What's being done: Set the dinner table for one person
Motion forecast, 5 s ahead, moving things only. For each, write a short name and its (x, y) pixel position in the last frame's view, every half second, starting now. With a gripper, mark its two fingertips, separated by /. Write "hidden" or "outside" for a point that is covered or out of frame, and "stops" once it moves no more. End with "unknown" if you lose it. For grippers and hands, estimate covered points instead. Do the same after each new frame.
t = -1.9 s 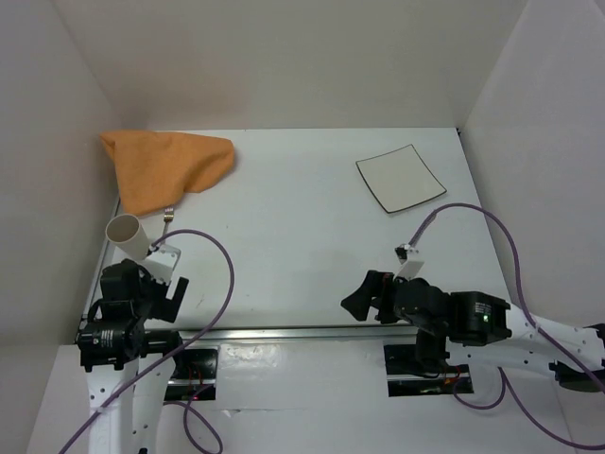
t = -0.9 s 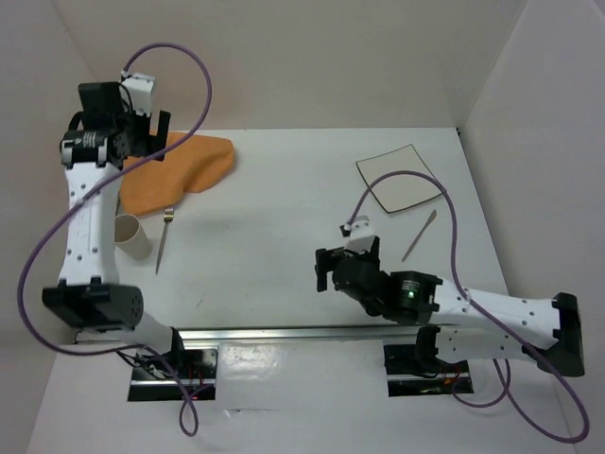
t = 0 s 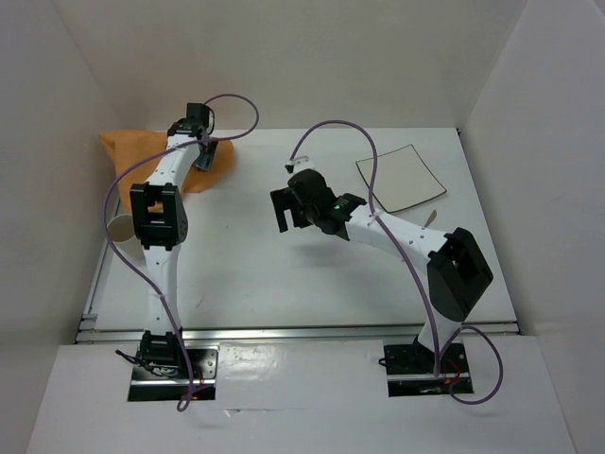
orange cloth placemat: (163, 167) (159, 161) (242, 145) (303, 193) (291, 235) (285, 255) (285, 255) (285, 255) (285, 246) (281, 194) (280, 160)
robot's left gripper: (173, 160)/(197, 169) (183, 150)/(183, 150) (230, 94)/(230, 94) (273, 162)/(273, 162) (261, 249)/(262, 251) (225, 217)/(241, 235) (191, 255)/(212, 265) (192, 271)/(210, 278) (207, 277)/(207, 277) (199, 124)/(199, 124) (187, 118)/(187, 118)
robot's right gripper: (280, 220)/(310, 210) (282, 219)/(312, 211) (301, 219)/(334, 217) (360, 220)/(394, 232) (347, 229)/(382, 235) (340, 215)/(371, 222) (317, 210)/(344, 211) (309, 218)/(333, 217) (321, 217)/(321, 217) (342, 119)/(343, 119) (363, 113)/(365, 113)

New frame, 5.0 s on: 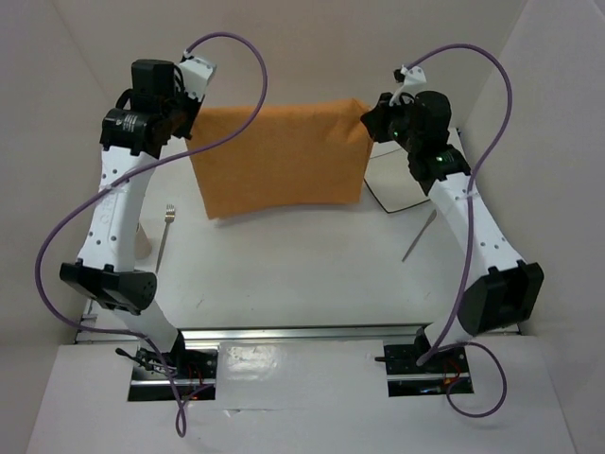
orange cloth placemat: (280, 158) (291, 190) (287, 228) (281, 242) (281, 238) (281, 223) (281, 223) (282, 224) (285, 225) (289, 225) (290, 225)
robot's left gripper: (186, 118)/(186, 118) (174, 141)/(174, 141) (169, 172)/(169, 172) (185, 198)/(185, 198) (210, 180)/(210, 180) (213, 162)/(217, 163) (198, 179)/(225, 190) (187, 226)/(212, 233) (182, 226)/(209, 232) stops
robot's right gripper: (365, 115)/(367, 115) (388, 135)/(391, 134) (388, 189)/(390, 188) (363, 190)/(365, 190) (349, 186)/(351, 186) (343, 166)/(357, 166) (348, 168)/(366, 168) (351, 240)/(364, 243) (356, 242)/(356, 242) (365, 242)/(365, 242) (383, 208)/(406, 223)

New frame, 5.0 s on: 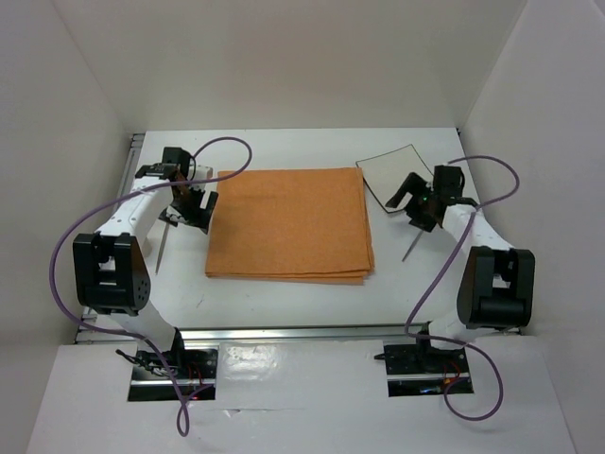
square white plate: (401, 179) (401, 179) (400, 178) (398, 172) (396, 167) (395, 155) (397, 138) (371, 121) (293, 182) (288, 222) (289, 225)
robot's right gripper: (387, 205)/(409, 222) (392, 205)/(397, 229) (392, 201)/(392, 217) (389, 199)/(389, 204) (389, 195)/(389, 195) (390, 181)/(390, 182) (391, 171)/(391, 172) (376, 151)/(376, 152) (312, 210)/(312, 211) (311, 242)/(312, 243) (317, 245)/(317, 245)

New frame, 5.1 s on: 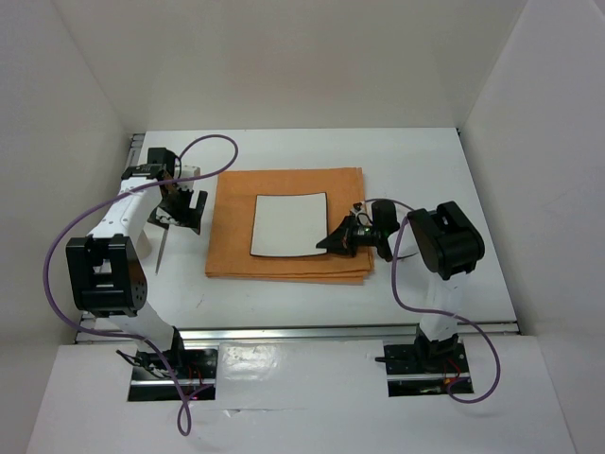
beige cup: (129, 236) (129, 236) (129, 236) (129, 236) (129, 236) (129, 236) (129, 236) (130, 236) (152, 218) (198, 179) (258, 209)
robot's left gripper: (170, 228)/(199, 232) (170, 228)/(198, 232) (170, 228)/(198, 232) (169, 227)/(198, 231) (169, 227)/(197, 231) (162, 222)/(192, 227) (86, 216)/(124, 218) (92, 237)/(117, 236) (116, 236)/(116, 236) (184, 171)/(184, 171) (246, 199)/(246, 199)
robot's right gripper: (317, 245)/(317, 246) (316, 243)/(316, 244) (317, 244)/(318, 248) (316, 248)/(319, 252) (314, 251)/(317, 254) (307, 244)/(324, 260) (324, 256)/(348, 267) (323, 246)/(348, 256) (320, 238)/(346, 244) (266, 213)/(293, 205) (255, 200)/(282, 195)

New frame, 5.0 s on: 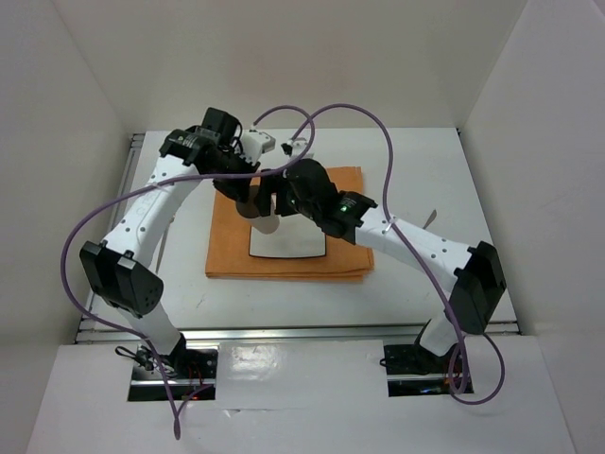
beige cup: (258, 209) (260, 209) (271, 213) (331, 163) (337, 179) (346, 175) stops
robot's left gripper: (246, 199)/(246, 199) (249, 199)/(249, 199) (241, 189)/(258, 201) (172, 173)/(203, 181) (156, 196)/(186, 200) (156, 196)/(187, 200) (156, 196)/(186, 200) (154, 198)/(185, 203) (151, 243)/(179, 251) (155, 240)/(173, 244) (171, 243)/(171, 243)
robot's right gripper: (255, 200)/(282, 195) (274, 198)/(274, 198) (284, 205)/(285, 205) (348, 157)/(348, 157) (353, 169)/(353, 169) (361, 166)/(362, 166) (354, 167)/(361, 168) (344, 164)/(373, 166) (372, 114)/(407, 118) (373, 152)/(406, 156) (379, 149)/(413, 153)

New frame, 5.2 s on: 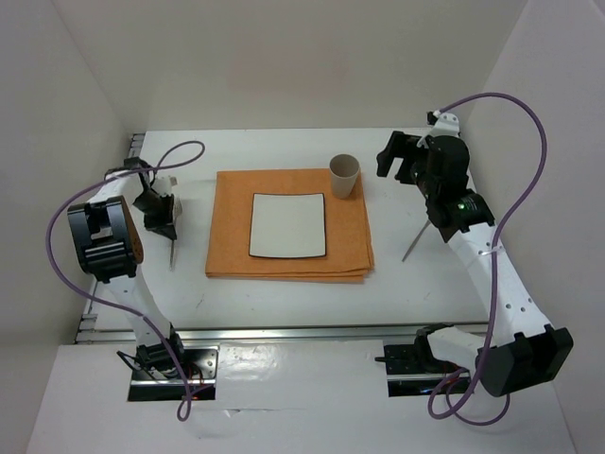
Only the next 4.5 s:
metal fork: (175, 230) (219, 198) (234, 217) (235, 221) stops
metal knife: (420, 235) (420, 235) (420, 235) (420, 235) (420, 235) (420, 235) (420, 235) (420, 235) (382, 232) (353, 237)
robot's left gripper: (176, 237)/(176, 237) (220, 200)/(220, 200) (236, 223)/(236, 223) (235, 228)/(235, 228) (225, 228)/(243, 228) (215, 207)/(236, 206) (181, 190)/(203, 186) (175, 192)/(196, 187) (169, 193)/(191, 187) (167, 193)/(188, 187)
robot's right gripper: (379, 155)/(413, 160) (378, 186)/(410, 193) (379, 187)/(411, 194) (380, 191)/(412, 199) (386, 203)/(418, 213) (422, 206)/(450, 225) (408, 236)/(428, 249) (419, 237)/(419, 237) (386, 225)/(386, 225) (353, 237)/(353, 237)

